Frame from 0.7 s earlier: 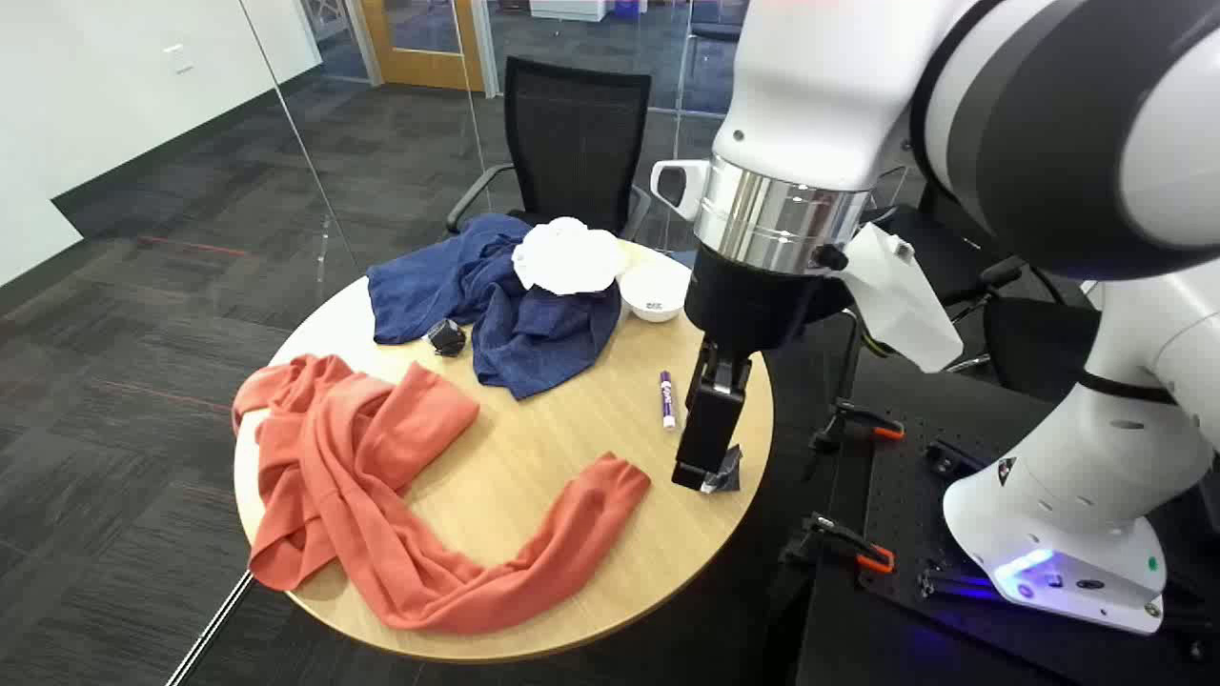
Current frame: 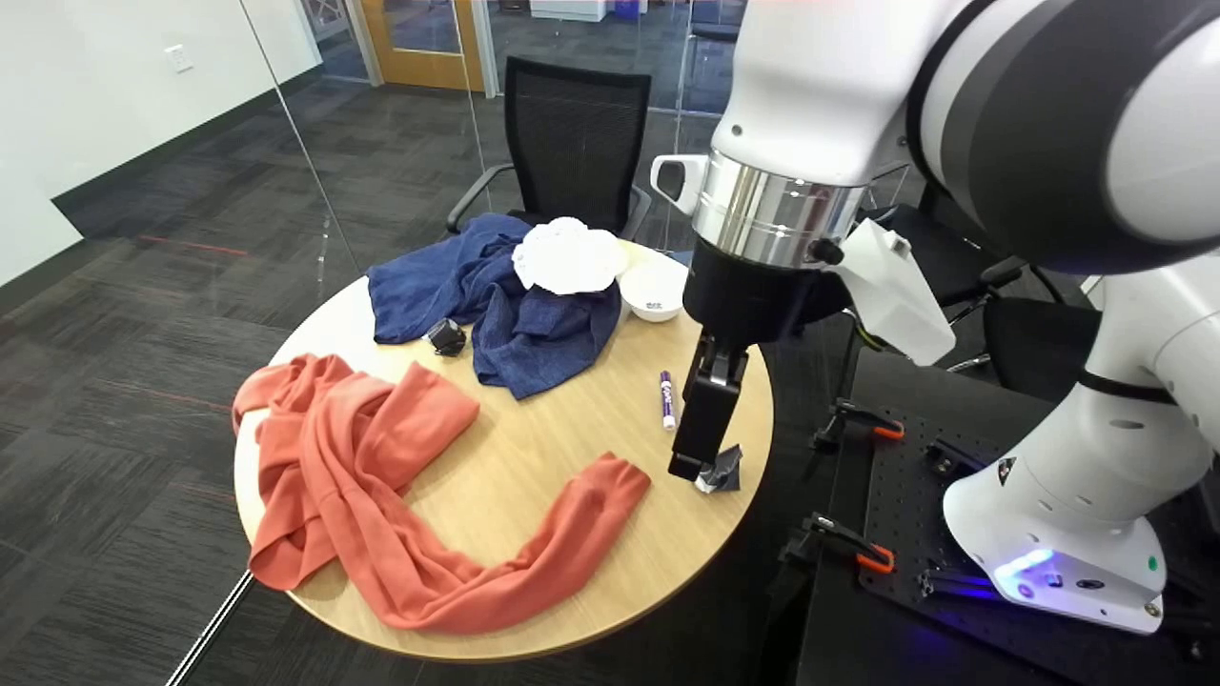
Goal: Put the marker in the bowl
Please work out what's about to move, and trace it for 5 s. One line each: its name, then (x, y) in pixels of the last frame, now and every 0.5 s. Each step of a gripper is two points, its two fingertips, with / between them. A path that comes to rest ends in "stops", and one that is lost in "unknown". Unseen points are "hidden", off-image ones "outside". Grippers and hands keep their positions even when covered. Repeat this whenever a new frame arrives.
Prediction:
gripper: (696, 399)/(680, 470) (676, 298)/(635, 333) (710, 262)/(657, 280) (727, 308)/(669, 318) (725, 346)/(666, 354) (726, 345)/(668, 352) (724, 348)/(668, 352) (705, 368)/(652, 369) (698, 381)/(646, 383) (695, 384)/(645, 387) (691, 389)/(652, 392)

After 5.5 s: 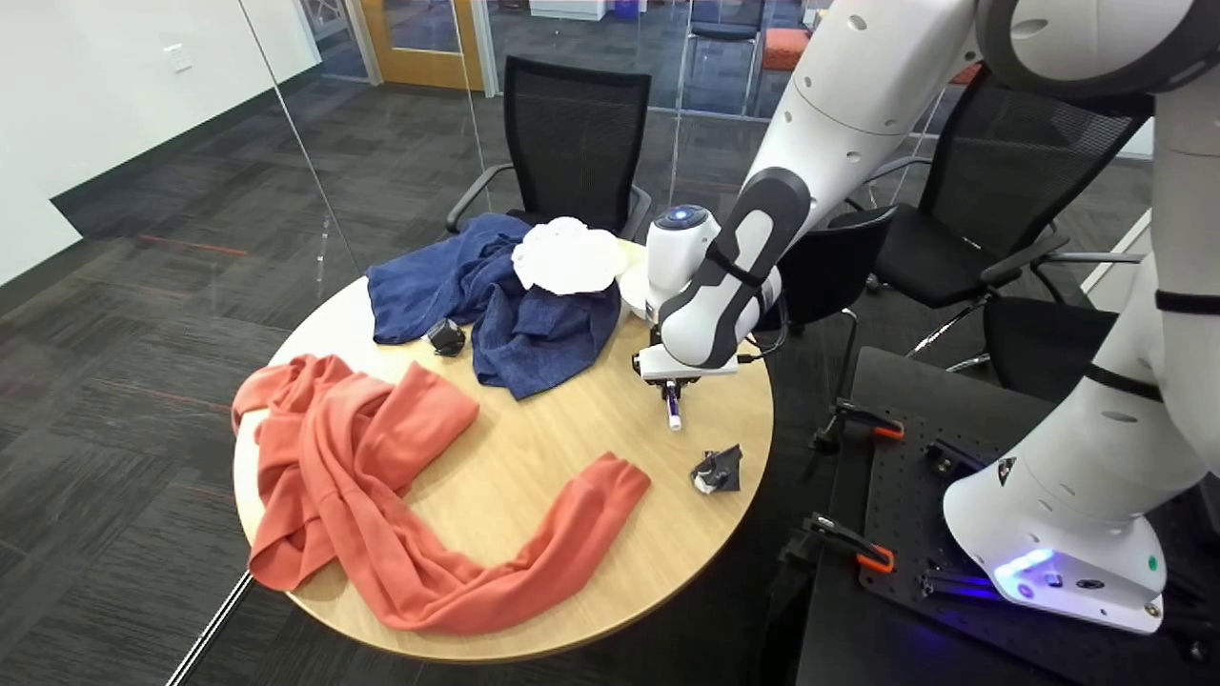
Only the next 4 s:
purple and white marker: (673, 400) (666, 361) (664, 301) (669, 269) (667, 269) (666, 269) (663, 271) (663, 281) (659, 288)
gripper: (677, 393)/(665, 393) (667, 357)/(657, 357) (671, 293)/(661, 291) (674, 249)/(664, 246) (675, 247)/(665, 244) (679, 252)/(670, 250) (673, 252)/(664, 249) (668, 262)/(653, 258) (672, 263)/(633, 250)

